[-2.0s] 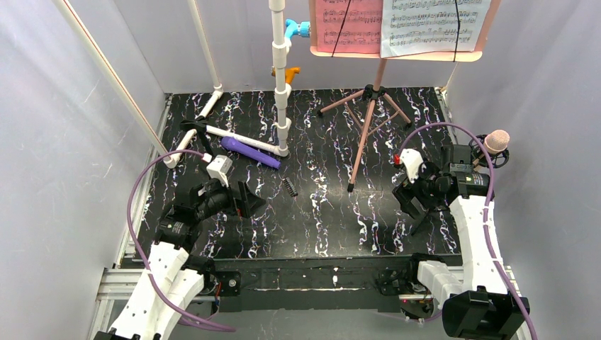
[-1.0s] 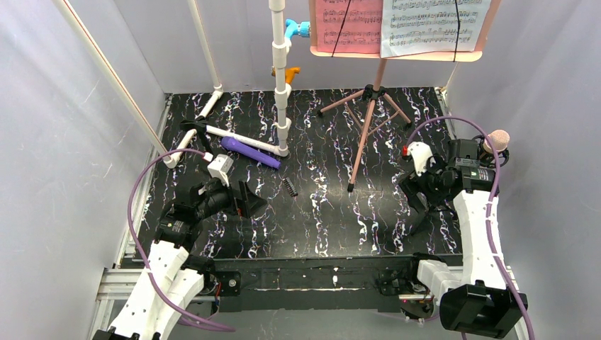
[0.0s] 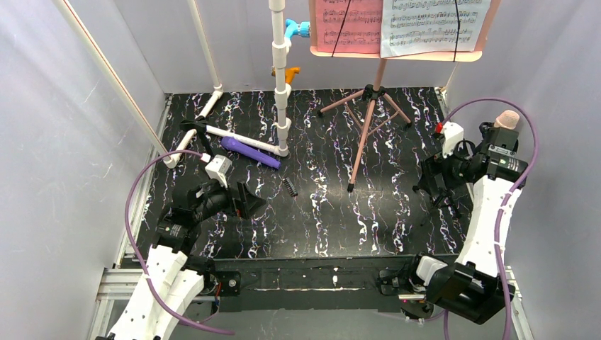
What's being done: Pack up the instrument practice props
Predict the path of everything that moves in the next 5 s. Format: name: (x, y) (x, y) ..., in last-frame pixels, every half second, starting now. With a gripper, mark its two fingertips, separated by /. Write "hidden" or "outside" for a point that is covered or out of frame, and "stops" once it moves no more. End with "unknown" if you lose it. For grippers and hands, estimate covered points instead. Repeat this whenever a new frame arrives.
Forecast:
pink microphone: (495, 134) (494, 135) (495, 134) (496, 133) (496, 133) (491, 132) (482, 129) (452, 133) (416, 139) (379, 145) (359, 159)
black tripod microphone stand with shock mount: (464, 169) (464, 169) (464, 169) (464, 169) (464, 169) (463, 169) (461, 167) (443, 172) (418, 178) (394, 185) (378, 191)
robot's left gripper: (246, 191)/(265, 202) (247, 192)/(266, 202) (249, 195)/(267, 204) (249, 196)/(267, 204) (249, 195)/(267, 204) (249, 195)/(268, 204) (250, 195)/(268, 205) (249, 195)/(267, 204) (252, 193)/(269, 204) (263, 196)/(276, 211) (270, 195)/(281, 214)
robot's right gripper: (418, 184)/(442, 171) (414, 198)/(434, 184) (428, 184)/(458, 174) (448, 174)/(482, 176) (455, 161)/(478, 167) (460, 158)/(471, 161) (463, 158)/(467, 159) (445, 158)/(449, 158) (412, 172)/(414, 171) (385, 176)/(386, 174) (359, 189)/(359, 186)

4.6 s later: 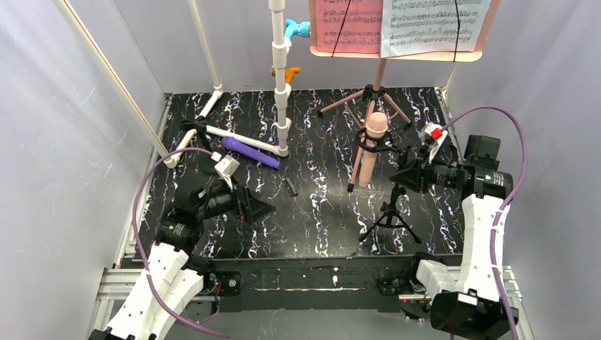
pink microphone: (372, 147) (356, 162) (339, 178) (329, 188) (333, 184) (337, 179) stops
black tripod microphone stand with shock mount: (390, 186) (375, 192) (361, 198) (351, 202) stops
robot's left gripper: (262, 194)/(275, 209) (269, 195)/(280, 214) (283, 193)/(294, 215) (308, 191)/(316, 220) (314, 182)/(325, 211) (325, 166)/(336, 196) (329, 159)/(340, 191) (331, 159)/(340, 193) (338, 157)/(347, 191) (340, 157)/(349, 186) (342, 161)/(348, 182)
robot's right gripper: (389, 176)/(391, 174) (360, 188)/(360, 185) (356, 202)/(356, 198) (352, 200)/(351, 196) (355, 196)/(355, 193) (358, 199)/(358, 192) (363, 212)/(363, 188) (363, 216)/(364, 189) stops

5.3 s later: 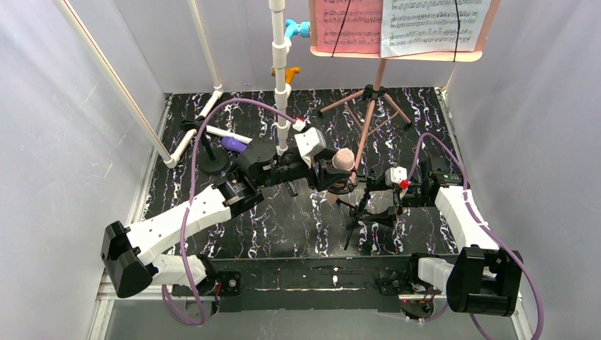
pink microphone: (340, 172) (341, 155) (337, 136) (327, 124) (298, 126) (264, 143) (262, 173) (249, 192) (241, 192) (240, 179) (242, 175)
robot's left gripper: (345, 156)/(350, 171) (344, 136)/(350, 152) (336, 111)/(345, 127) (329, 101)/(339, 117) (276, 97)/(289, 111) (260, 129)/(274, 134) (244, 162)/(253, 156) (228, 190)/(233, 180) (226, 195)/(226, 184) (223, 189)/(221, 165) (224, 194)/(226, 169)

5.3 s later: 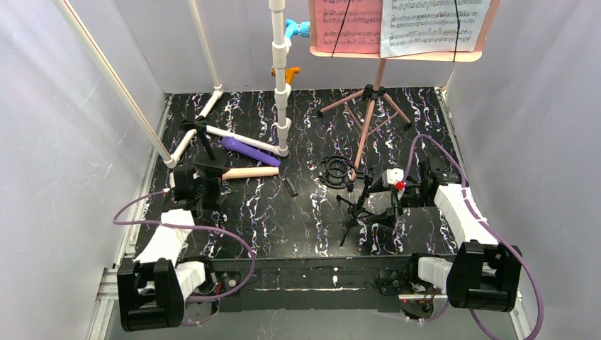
black tripod microphone stand with shock mount: (352, 195) (352, 195) (352, 195) (352, 195) (352, 195) (352, 195) (352, 195) (353, 195) (350, 193) (339, 189) (342, 192)
robot's left gripper: (225, 194)/(229, 170) (245, 195)/(256, 183) (290, 214)/(301, 232) (327, 209)/(340, 235) (333, 203)/(348, 229) (338, 195)/(358, 219) (355, 195)/(369, 210) (362, 196)/(368, 203) (361, 199)/(363, 201) (351, 205)/(352, 209) (352, 207)/(353, 211)
robot's right gripper: (366, 219)/(366, 192) (366, 219)/(366, 192) (366, 219)/(367, 192) (367, 217)/(369, 192) (367, 217)/(369, 192) (367, 217)/(369, 192) (367, 217)/(369, 192) (368, 217)/(370, 191) (367, 216)/(370, 191) (359, 210)/(359, 191) (352, 205)/(350, 194)

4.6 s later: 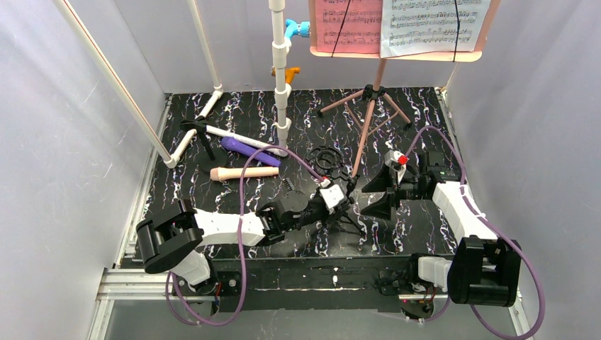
black tripod microphone stand with shock mount: (339, 189) (343, 193) (342, 193) (340, 193) (338, 193) (336, 195) (336, 199) (335, 199) (325, 189) (328, 185) (328, 184)
robot's left gripper: (349, 202)/(350, 205) (353, 208)/(354, 211) (351, 205)/(352, 209) (349, 204)/(350, 207) (346, 203)/(348, 207) (346, 204)/(348, 207) (347, 204)/(349, 206) (344, 204)/(346, 206) (336, 198)/(337, 201) (343, 196)/(344, 200) (342, 196)/(343, 201)
robot's right gripper: (361, 211)/(362, 191) (353, 205)/(350, 193) (351, 203)/(348, 196) (350, 204)/(347, 198) (349, 204)/(346, 200) (348, 204)/(346, 201) (349, 202)/(348, 198) (354, 211)/(353, 190) (353, 197)/(351, 187) (344, 198)/(340, 199) (343, 198)/(340, 200)

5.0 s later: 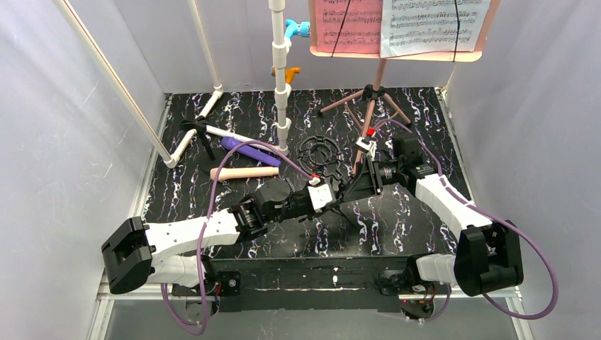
black tripod microphone stand with shock mount: (328, 184) (328, 185) (332, 194) (336, 207) (329, 200) (303, 191) (251, 183) (199, 185) (183, 179) (177, 174) (177, 173)
robot's left gripper: (342, 196)/(343, 200) (343, 199)/(344, 203) (342, 205)/(343, 208) (345, 211)/(346, 214) (337, 198)/(338, 202) (329, 197)/(331, 201) (266, 171)/(270, 173) (201, 176)/(205, 176) (183, 171)/(187, 170) (176, 170)/(179, 169) (170, 170)/(174, 169)
robot's right gripper: (343, 199)/(340, 200) (342, 199)/(341, 199) (344, 207)/(343, 204) (349, 217)/(345, 204) (358, 208)/(355, 192) (357, 202)/(355, 190) (358, 195)/(358, 185) (362, 196)/(363, 188) stops

